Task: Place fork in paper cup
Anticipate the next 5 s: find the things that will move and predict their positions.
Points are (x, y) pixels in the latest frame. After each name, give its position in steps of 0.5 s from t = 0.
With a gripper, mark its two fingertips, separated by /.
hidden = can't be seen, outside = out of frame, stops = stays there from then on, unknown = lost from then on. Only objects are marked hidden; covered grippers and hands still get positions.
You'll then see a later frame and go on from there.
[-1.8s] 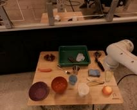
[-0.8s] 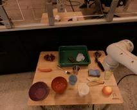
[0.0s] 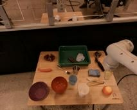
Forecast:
robot's right gripper: (106, 79)/(102, 64) (106, 79)/(102, 64) (106, 79)/(102, 64) (106, 79)/(102, 64) (96, 75)/(92, 61) (94, 75)/(90, 60) (88, 72)/(86, 57) (73, 69)/(73, 55) (71, 69)/(71, 55) (69, 71)/(69, 57) (67, 76)/(66, 63)

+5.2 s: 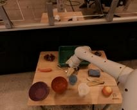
robot's right gripper: (67, 76)/(66, 64) (65, 74)/(65, 65) (65, 75)/(64, 67) (65, 76)/(65, 68) (65, 74)/(65, 69) (65, 70)/(65, 70) (66, 68)/(66, 66) (64, 73)/(64, 64) (63, 76)/(63, 65) (62, 78)/(62, 67) (62, 76)/(62, 71)

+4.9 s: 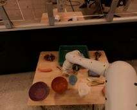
metal fork: (63, 71) (64, 71) (66, 68) (73, 65) (76, 68) (79, 71) (85, 74) (86, 79) (87, 82) (86, 83) (86, 84)
robot's right gripper: (62, 76)/(62, 71) (63, 73)/(63, 72) (65, 67)/(65, 66) (73, 63)/(73, 62) (79, 69)/(79, 67) (81, 70)/(81, 69) (85, 74)/(84, 73) (89, 77)/(88, 76) (90, 80)/(89, 79) (89, 81)/(88, 80) (89, 83)/(88, 82)

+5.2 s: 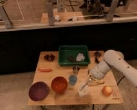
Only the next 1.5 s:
robot's right gripper: (88, 83)/(87, 82) (87, 84)/(86, 83) (86, 85)/(85, 84) (88, 88)/(82, 82)

